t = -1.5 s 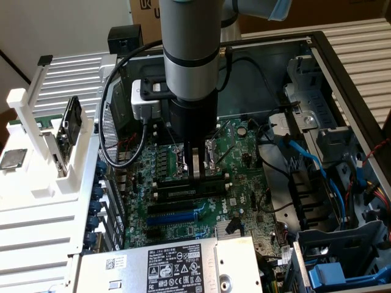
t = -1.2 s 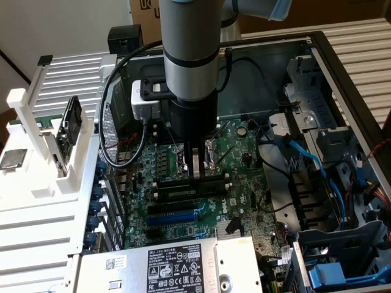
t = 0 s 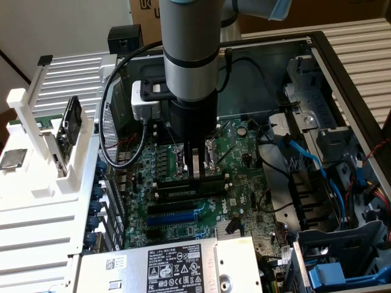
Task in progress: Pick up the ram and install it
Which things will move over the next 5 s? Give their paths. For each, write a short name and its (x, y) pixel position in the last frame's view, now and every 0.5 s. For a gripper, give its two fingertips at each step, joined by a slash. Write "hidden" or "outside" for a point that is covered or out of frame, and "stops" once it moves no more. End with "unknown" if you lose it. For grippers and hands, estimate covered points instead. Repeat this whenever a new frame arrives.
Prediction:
black robot gripper: (196, 187)/(196, 184) (196, 187)/(196, 184) (196, 186)/(196, 183) (195, 182)/(195, 179) (195, 180)/(195, 177) (195, 178)/(195, 175) (194, 176)/(194, 173) stops

